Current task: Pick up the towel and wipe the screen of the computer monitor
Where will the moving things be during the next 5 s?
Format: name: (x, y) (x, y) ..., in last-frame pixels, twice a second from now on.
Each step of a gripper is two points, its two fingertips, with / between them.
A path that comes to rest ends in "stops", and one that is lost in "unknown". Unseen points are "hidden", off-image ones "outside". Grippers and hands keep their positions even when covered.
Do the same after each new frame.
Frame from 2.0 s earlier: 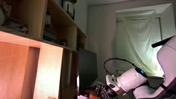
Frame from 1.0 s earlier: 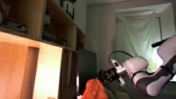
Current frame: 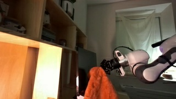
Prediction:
orange towel: (100, 87) (96, 84) (94, 80) (92, 75) (90, 71) (92, 79) (95, 84) (91, 80) (90, 78) (92, 81) (94, 84)
gripper: (96, 70)/(97, 70) (94, 59)/(94, 60) (90, 49)/(90, 50) (90, 38)/(89, 39) (90, 39)/(90, 39) (94, 54)/(94, 55) (92, 56)/(92, 57) (88, 50)/(88, 51) (87, 48)/(87, 48) (88, 56)/(88, 56) (92, 61)/(92, 62)

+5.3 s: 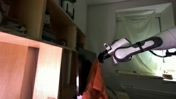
orange towel: (96, 86) (96, 84) (95, 83) (91, 84) (87, 87) (87, 88) (91, 88) (94, 87) (94, 88) (92, 91) (90, 93)
gripper: (96, 61)/(96, 62) (96, 57)/(96, 58) (90, 56)/(89, 56) (86, 56)/(86, 56) (82, 62)/(82, 63) (83, 64)/(83, 65) (92, 63)/(92, 63) (96, 62)/(96, 63) (91, 63)/(91, 64) (88, 72)/(88, 72) (85, 83)/(85, 83)

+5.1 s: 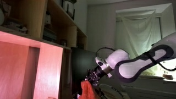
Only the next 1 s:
orange towel: (89, 94) (92, 94) (93, 96)
gripper: (84, 83)/(85, 84) (90, 82)/(90, 83) (97, 83)/(101, 89)

